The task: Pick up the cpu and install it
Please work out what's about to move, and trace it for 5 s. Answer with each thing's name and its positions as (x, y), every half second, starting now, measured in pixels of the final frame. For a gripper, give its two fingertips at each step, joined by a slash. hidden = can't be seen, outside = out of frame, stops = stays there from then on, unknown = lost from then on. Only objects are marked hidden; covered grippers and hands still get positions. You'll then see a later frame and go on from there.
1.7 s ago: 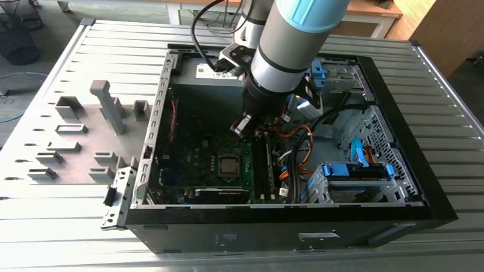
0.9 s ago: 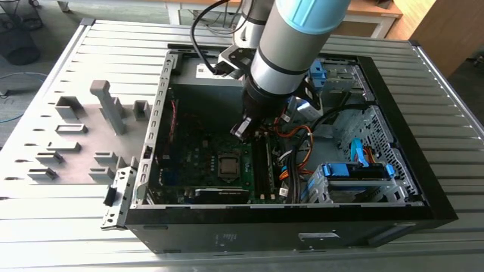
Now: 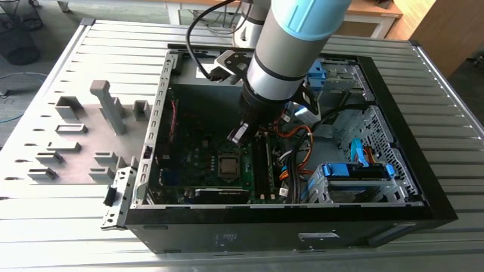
gripper: (245, 145)/(245, 145) (244, 148)/(244, 148) (244, 150)/(244, 150) (244, 153)/(244, 153) (244, 156)/(243, 156) (243, 158)/(243, 158) stops

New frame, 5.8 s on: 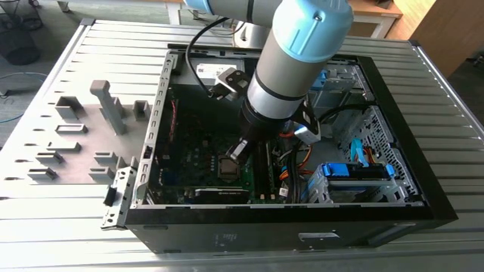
gripper: (245, 162)/(245, 162) (245, 163)/(245, 163) (245, 164)/(245, 164) (245, 166)/(245, 166) (245, 168)/(245, 168) (245, 170)/(245, 170) (245, 172)/(245, 173) stops

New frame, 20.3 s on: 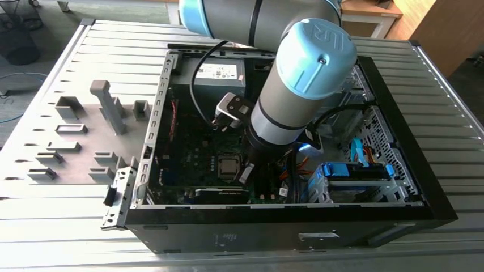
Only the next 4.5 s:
gripper: (249, 177)/(249, 177) (249, 176)/(249, 176) (249, 176)/(249, 176) (249, 173)/(249, 173) (250, 169)/(250, 170) (250, 167)/(250, 167) stops

